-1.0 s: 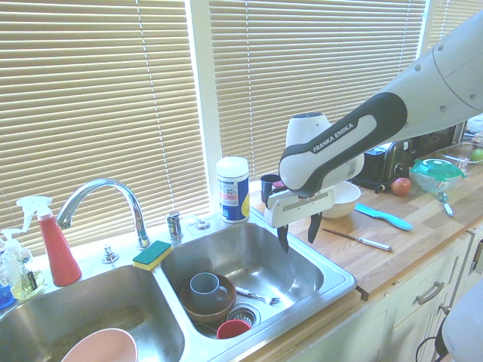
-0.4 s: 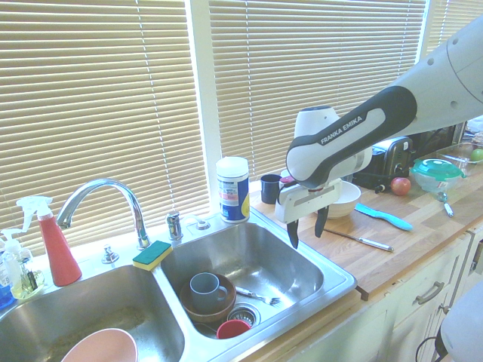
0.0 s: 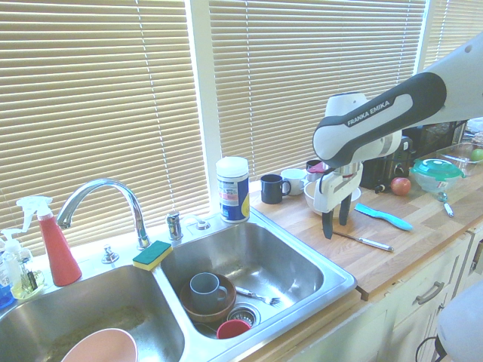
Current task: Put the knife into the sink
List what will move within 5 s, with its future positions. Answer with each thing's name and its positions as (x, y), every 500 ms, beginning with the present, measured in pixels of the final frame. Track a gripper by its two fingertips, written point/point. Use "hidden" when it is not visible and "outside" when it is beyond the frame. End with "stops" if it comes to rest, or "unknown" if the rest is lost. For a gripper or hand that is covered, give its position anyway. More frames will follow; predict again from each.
silver table knife: (359, 240) (359, 240) (359, 240) (359, 240) (359, 240) (360, 240) (356, 232) (350, 221) (343, 210) (292, 221) (260, 241)
robot gripper: (328, 238)/(343, 225) (356, 236)/(367, 223) (367, 245)/(378, 232) (373, 251)/(383, 238) (372, 253)/(381, 242) (372, 250)/(377, 244) (367, 241)/(371, 237) (359, 229)/(364, 225) (352, 217)/(357, 213) (303, 230)/(309, 227) (269, 256)/(276, 253)

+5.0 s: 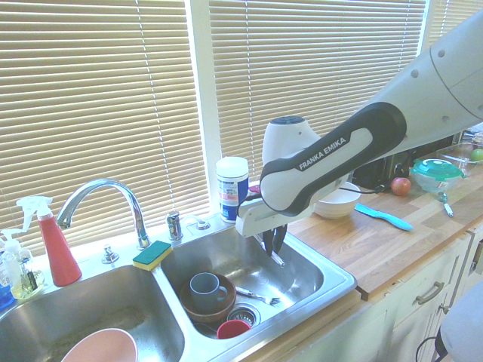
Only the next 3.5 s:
silver table knife: (260, 241) (248, 265) (243, 276) (243, 288) (242, 295) (242, 299) stops
robot gripper: (269, 256)/(276, 253) (253, 279)/(260, 277) (247, 290)/(253, 288) (248, 302)/(254, 300) (245, 308)/(251, 306) (242, 311)/(250, 308) (238, 310)/(251, 305) (237, 299)/(253, 294)

